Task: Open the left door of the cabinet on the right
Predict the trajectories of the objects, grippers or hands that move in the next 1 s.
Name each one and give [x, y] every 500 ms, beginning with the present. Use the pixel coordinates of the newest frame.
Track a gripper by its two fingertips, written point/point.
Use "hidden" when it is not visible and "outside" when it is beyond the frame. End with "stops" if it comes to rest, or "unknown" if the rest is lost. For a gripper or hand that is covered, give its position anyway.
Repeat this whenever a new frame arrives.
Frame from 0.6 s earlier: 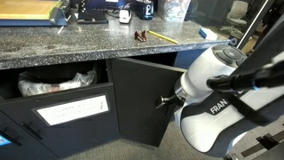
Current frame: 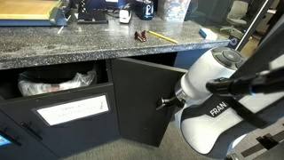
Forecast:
gripper: [178, 105]/[160, 108] [173, 92]/[154, 95] unknown

